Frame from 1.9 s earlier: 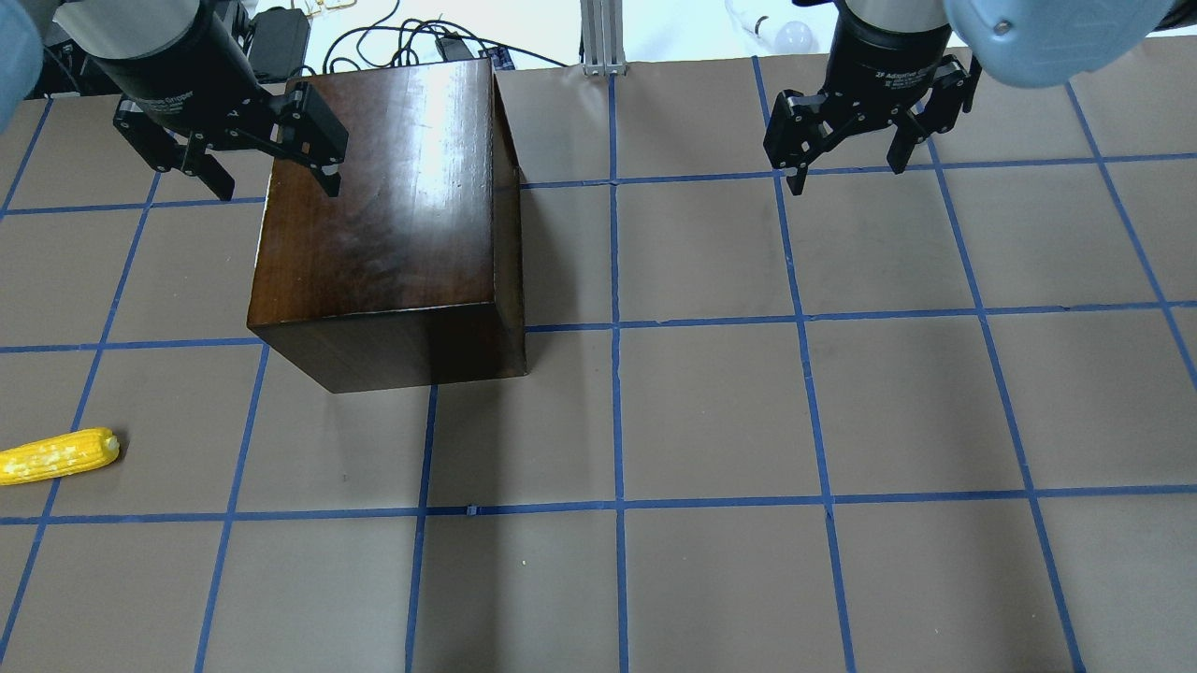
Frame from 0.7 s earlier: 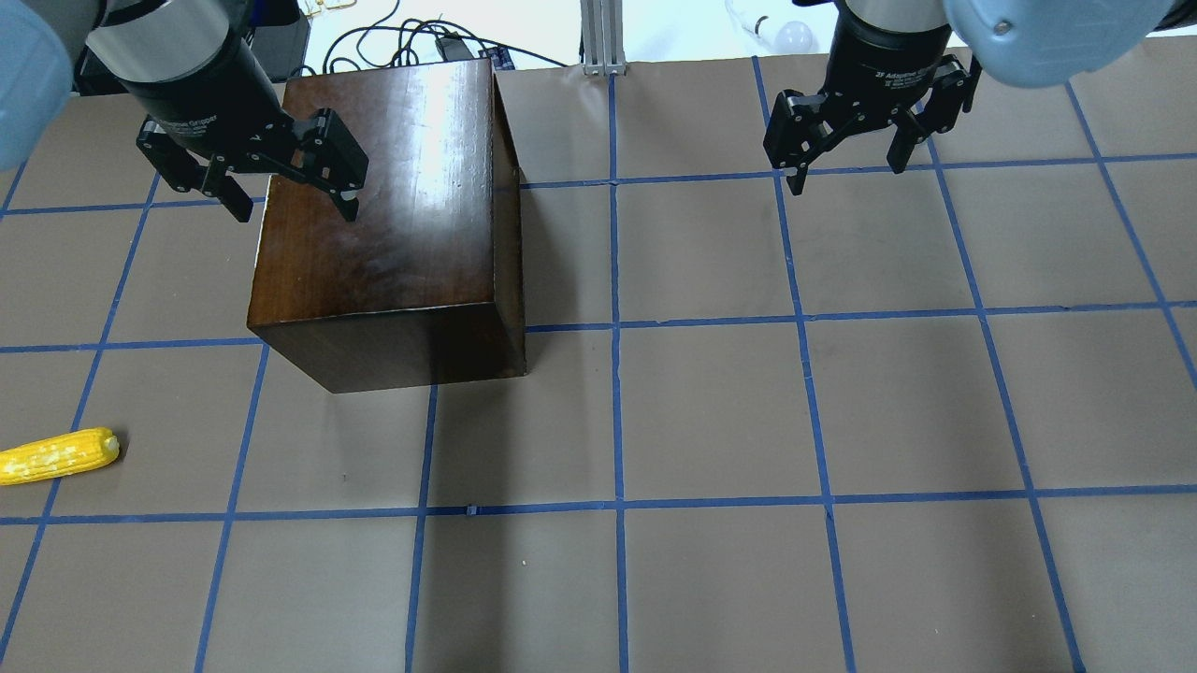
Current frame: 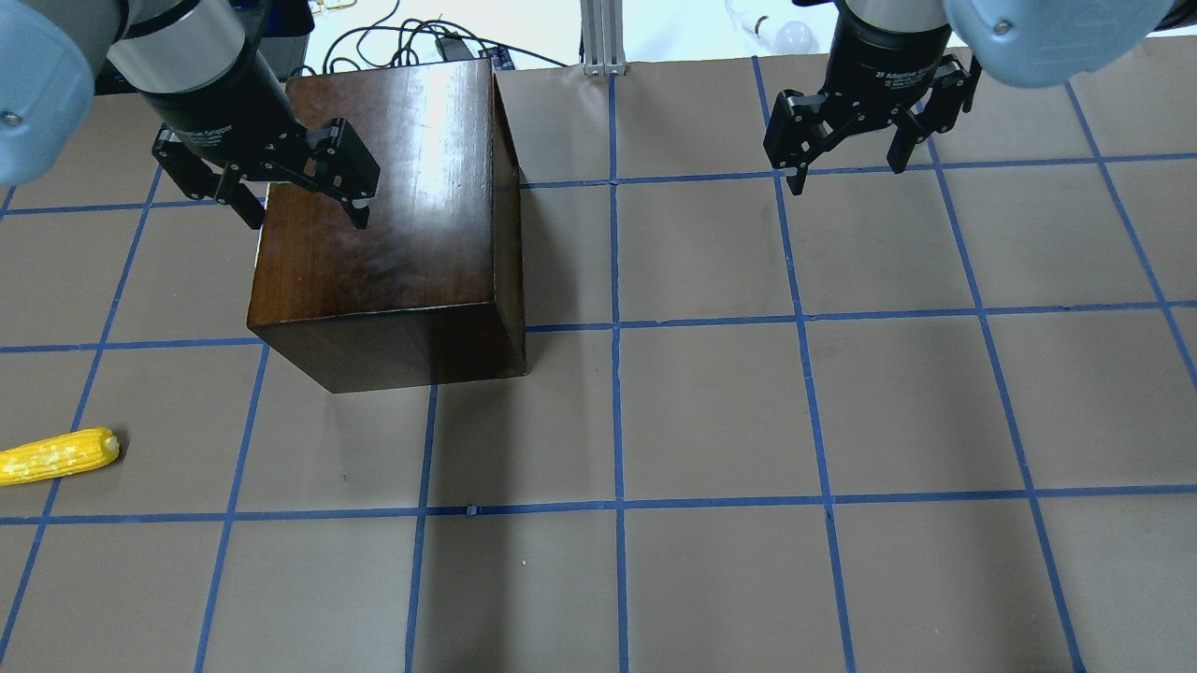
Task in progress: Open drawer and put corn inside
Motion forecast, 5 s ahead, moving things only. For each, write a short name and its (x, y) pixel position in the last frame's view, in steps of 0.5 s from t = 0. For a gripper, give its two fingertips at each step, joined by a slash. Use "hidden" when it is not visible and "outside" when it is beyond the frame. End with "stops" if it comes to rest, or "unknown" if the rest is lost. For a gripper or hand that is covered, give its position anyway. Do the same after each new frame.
robot's left gripper: (267, 220)/(362, 219) (220, 172)/(315, 163) (153, 171)/(235, 154) (142, 218)/(206, 202) (178, 243)/(233, 225) (210, 253)/(260, 234) (228, 252)/(275, 229) (235, 256)/(281, 233) (234, 256)/(280, 234) (231, 255)/(278, 234) (217, 256)/(267, 238)

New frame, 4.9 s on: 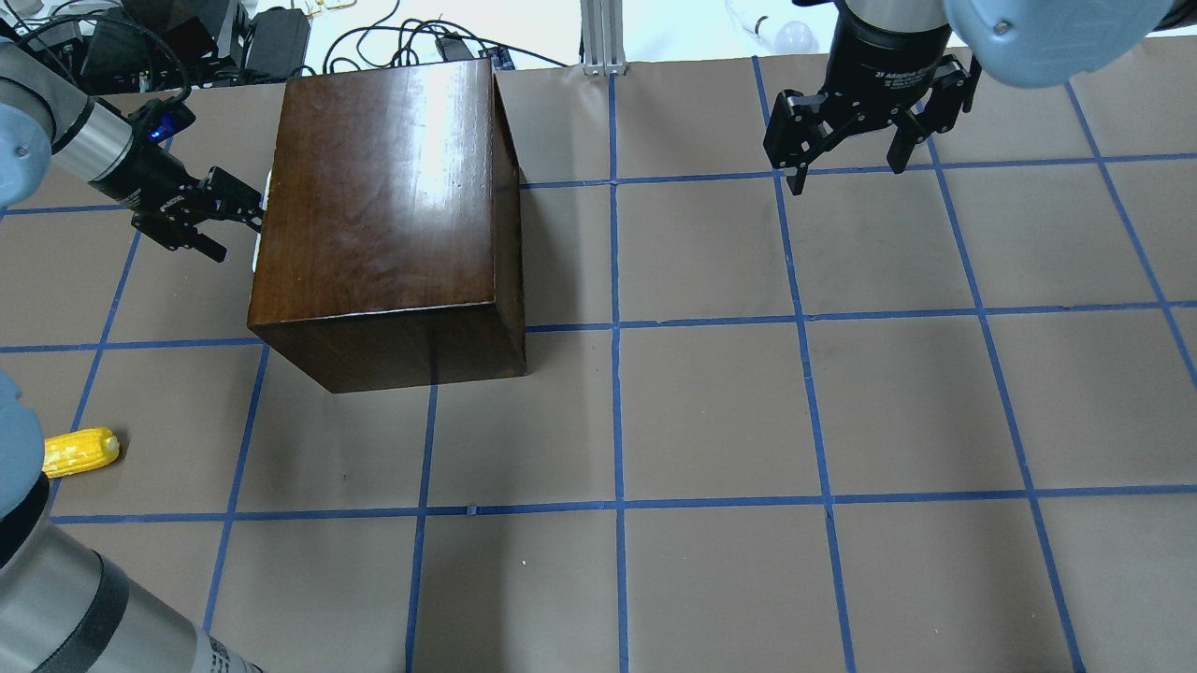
wooden drawer: (367, 230) (353, 230) (338, 231) (323, 231) (308, 232) (296, 232) (278, 234) stops
robot's left gripper: (222, 256)/(271, 236) (210, 254)/(261, 237) (203, 252)/(254, 235) (184, 258)/(235, 239) (164, 266)/(214, 245) (147, 267)/(197, 246) (132, 270)/(181, 249) (116, 268)/(167, 247) (35, 262)/(94, 261) outside/(24, 334) (2, 340)/(15, 390)

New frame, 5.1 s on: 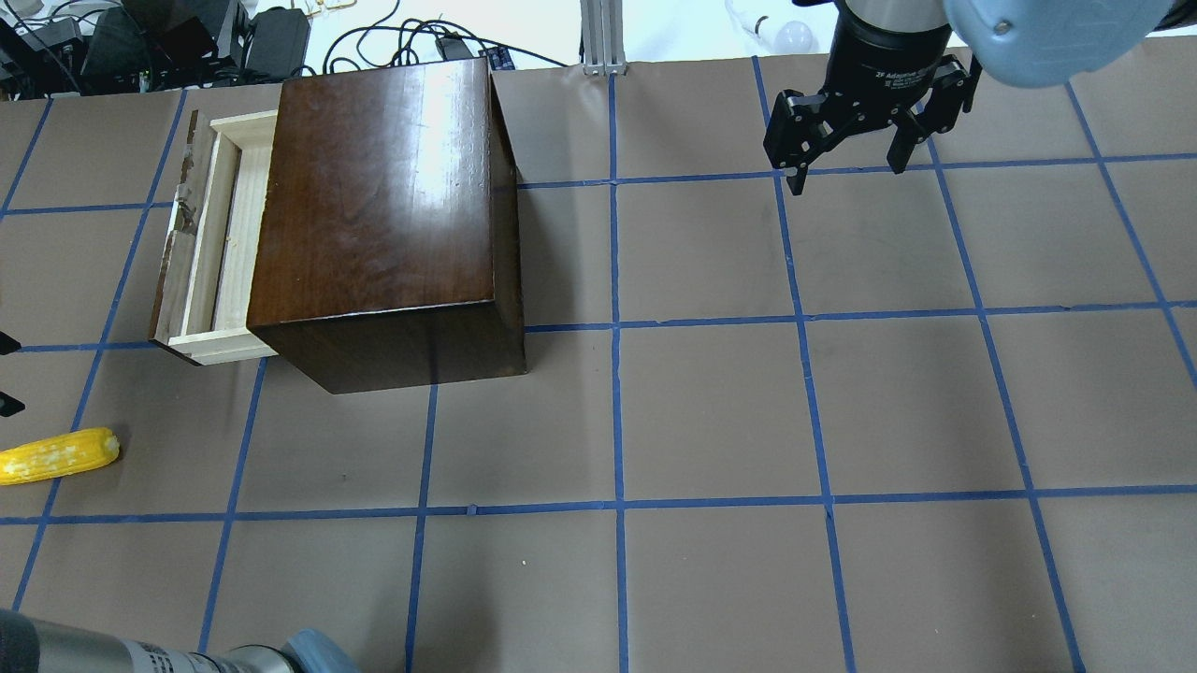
yellow corn cob: (54, 456) (54, 456) (54, 456) (54, 456) (54, 455) (51, 444) (28, 390) (5, 321) (49, 260) (98, 219) (152, 214)
robot's left gripper: (13, 352)/(17, 407) (34, 406)/(24, 469) (52, 415)/(36, 481) (62, 416)/(46, 480) (77, 424)/(63, 484) (80, 437)/(74, 467) (56, 403)/(55, 424) (17, 325)/(21, 342) (36, 228)/(51, 236) (117, 194)/(137, 194) (167, 186)/(188, 181)

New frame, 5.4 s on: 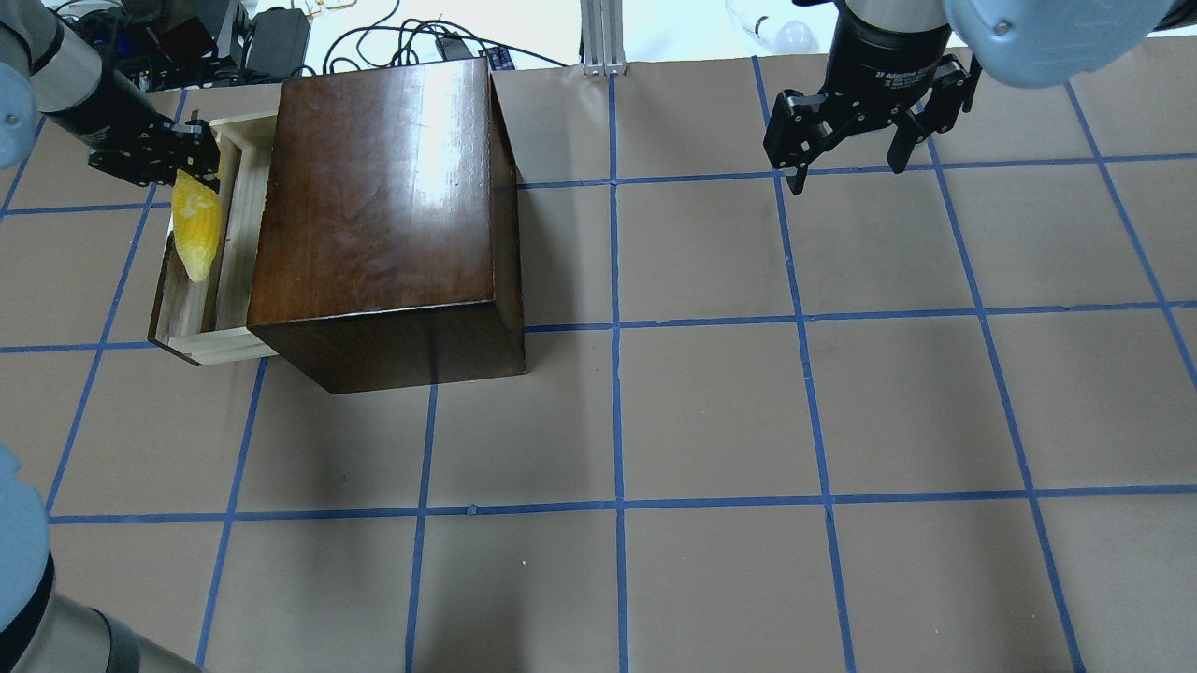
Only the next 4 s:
yellow corn cob: (196, 209) (209, 212) (223, 216) (236, 221) stops
robot's left gripper: (197, 193)/(217, 189) (219, 193)/(239, 190) (196, 195)/(253, 186) (187, 188)/(254, 178) (205, 174)/(279, 166) (261, 188)/(346, 185) (264, 211)/(360, 211) (256, 210)/(354, 210) (252, 215)/(351, 215)

